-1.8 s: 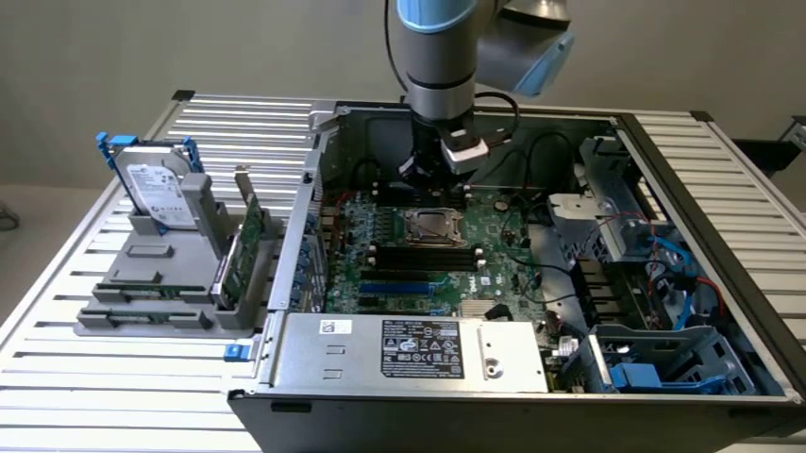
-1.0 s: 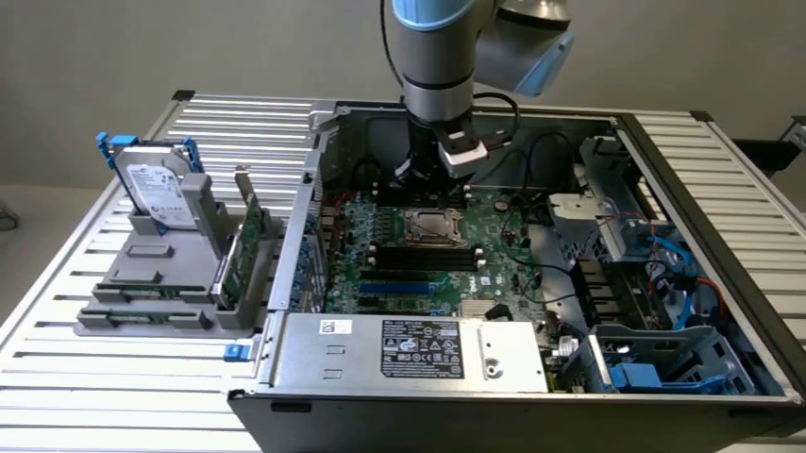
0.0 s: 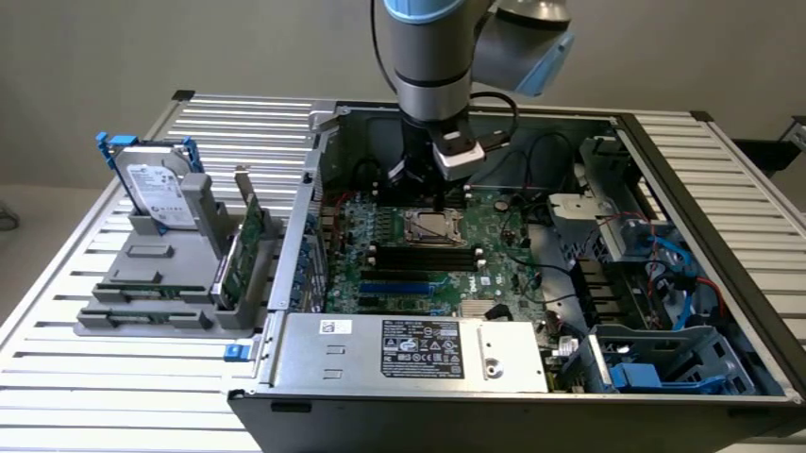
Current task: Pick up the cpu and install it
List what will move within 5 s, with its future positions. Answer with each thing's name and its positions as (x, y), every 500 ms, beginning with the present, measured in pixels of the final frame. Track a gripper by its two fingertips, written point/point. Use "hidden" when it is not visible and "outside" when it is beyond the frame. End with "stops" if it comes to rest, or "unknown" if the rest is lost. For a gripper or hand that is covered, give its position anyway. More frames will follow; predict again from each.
gripper: (437, 208)/(438, 208) (434, 210)/(435, 210) (431, 212)/(432, 212) (428, 215)/(428, 215) (425, 218)/(425, 218) (422, 221)/(423, 221) (419, 223)/(420, 223) (417, 223)/(418, 223) (413, 224)/(413, 224) stops

